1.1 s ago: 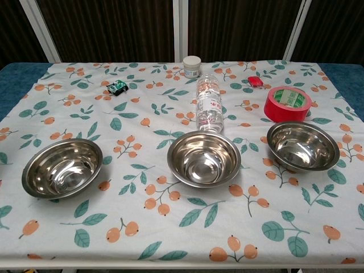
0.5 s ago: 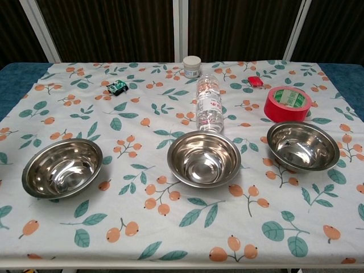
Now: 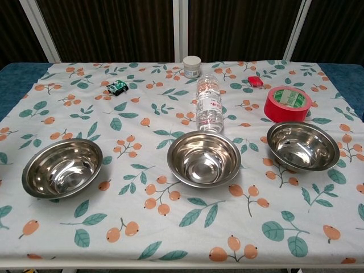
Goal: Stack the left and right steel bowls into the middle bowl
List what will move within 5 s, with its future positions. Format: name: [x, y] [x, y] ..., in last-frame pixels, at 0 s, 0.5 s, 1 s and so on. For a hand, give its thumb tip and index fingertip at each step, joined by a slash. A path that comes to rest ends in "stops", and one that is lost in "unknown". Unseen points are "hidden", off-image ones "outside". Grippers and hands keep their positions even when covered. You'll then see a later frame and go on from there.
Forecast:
steel bowl: [303, 146] [303, 146] [303, 146] [302, 145] [300, 140] [272, 127] [221, 125] [201, 145] [204, 159] stops
left robot hand: outside outside outside outside outside outside outside outside outside [2, 197]/[37, 160] [14, 212]/[53, 185]
right robot hand: outside [334, 172]/[309, 145] [321, 174]/[303, 154] [308, 173]/[302, 161] [303, 168]/[302, 161] [277, 158]/[277, 151] [233, 156]/[232, 150] [230, 166]/[214, 149] [248, 168]/[210, 135] outside outside

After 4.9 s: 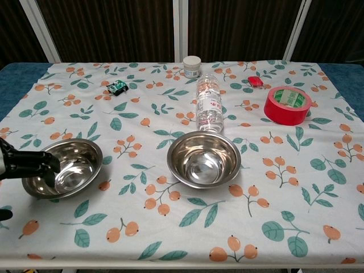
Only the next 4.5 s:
steel bowl: [63, 168] [63, 168] [63, 168] [64, 168] [69, 166] [89, 154] [160, 136] [204, 138] [211, 151] [205, 159]
left robot hand: [11, 214]/[52, 186] [25, 204]/[59, 183] [35, 198]/[51, 187] [37, 196]/[43, 187] [39, 193]/[44, 185] [58, 182]/[64, 174] [127, 162]/[132, 155] [171, 161]/[174, 154] [166, 155]/[188, 139] [140, 144]/[191, 118]

